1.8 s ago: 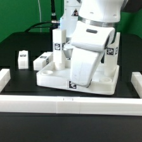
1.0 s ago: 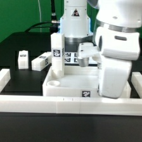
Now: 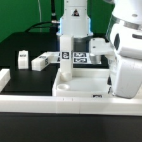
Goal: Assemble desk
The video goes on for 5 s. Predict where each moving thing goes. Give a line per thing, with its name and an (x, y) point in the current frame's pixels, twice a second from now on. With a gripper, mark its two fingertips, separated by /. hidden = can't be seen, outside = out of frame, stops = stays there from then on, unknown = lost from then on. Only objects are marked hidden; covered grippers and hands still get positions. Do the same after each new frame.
gripper: (113, 94)/(113, 90) (110, 83)/(108, 68) (96, 61)/(97, 51) (84, 68)/(94, 59) (72, 67)/(92, 62) (40, 55)/(67, 52) (36, 55)/(63, 54) (11, 53)/(35, 52) (10, 53)/(32, 53) (11, 54)/(31, 54) (15, 56)/(35, 55)

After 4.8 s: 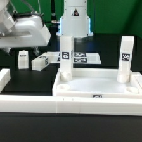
white desk leg: (43, 61) (43, 61) (43, 61) (43, 61) (43, 61) (43, 61) (43, 61) (43, 61) (42, 60) (40, 56) (40, 51)
gripper: (14, 56)/(33, 55) (20, 56)/(39, 55) (19, 57)/(38, 58) (22, 58)/(40, 59) (25, 59)/(43, 61) (28, 63)/(46, 64) (30, 64)/(48, 65) (33, 64)/(45, 65) (35, 64)/(42, 65) (30, 55)/(38, 55) (31, 52)/(40, 51)

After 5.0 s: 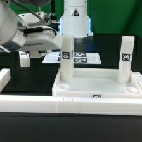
white desk leg: (40, 51) (33, 53) (28, 53) (30, 51) (36, 47) (57, 46) (77, 45) (93, 46) (103, 48) (117, 52) (131, 56)
gripper: (31, 52)/(40, 51) (24, 49)/(33, 48) (18, 46)/(29, 45) (23, 38)/(34, 37) (26, 37)/(39, 36) (42, 29)/(56, 28) (52, 30)/(66, 29) (88, 28)/(103, 27) (94, 29)/(109, 29) (108, 36)/(122, 36) (128, 38)/outside

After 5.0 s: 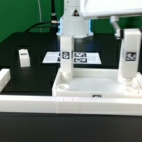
white desk leg: (131, 56) (134, 58) (133, 59) (134, 61) (134, 62) (134, 62) (134, 62) (134, 65) (134, 67) (134, 67) (132, 67)
gripper: (128, 38)/outside (128, 40)/outside (127, 41)/(141, 40) (127, 43)/(141, 42) (128, 44)/outside (128, 44)/outside (129, 43)/outside (128, 47)/(141, 46) (129, 50)/outside (129, 50)/outside (120, 49)/outside

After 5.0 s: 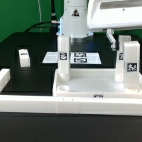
white desk leg: (132, 67) (132, 67) (132, 67) (132, 67) (132, 67) (133, 67) (134, 67) (134, 67) (134, 67) stops
gripper: (120, 49)/outside (119, 42)/outside (118, 44)/outside (116, 46)/outside (118, 51)/outside (127, 51)/outside (129, 51)/outside (129, 51)/outside (131, 51)/(141, 54) (133, 51)/outside (126, 49)/outside

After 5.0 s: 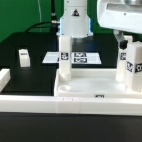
gripper: (126, 49)/outside (123, 51)/outside (125, 53)/outside (123, 55)/outside (130, 54)/outside (130, 53)/outside (131, 53)/outside (134, 52)/outside (128, 52)/outside (126, 54)/outside (125, 56)/outside

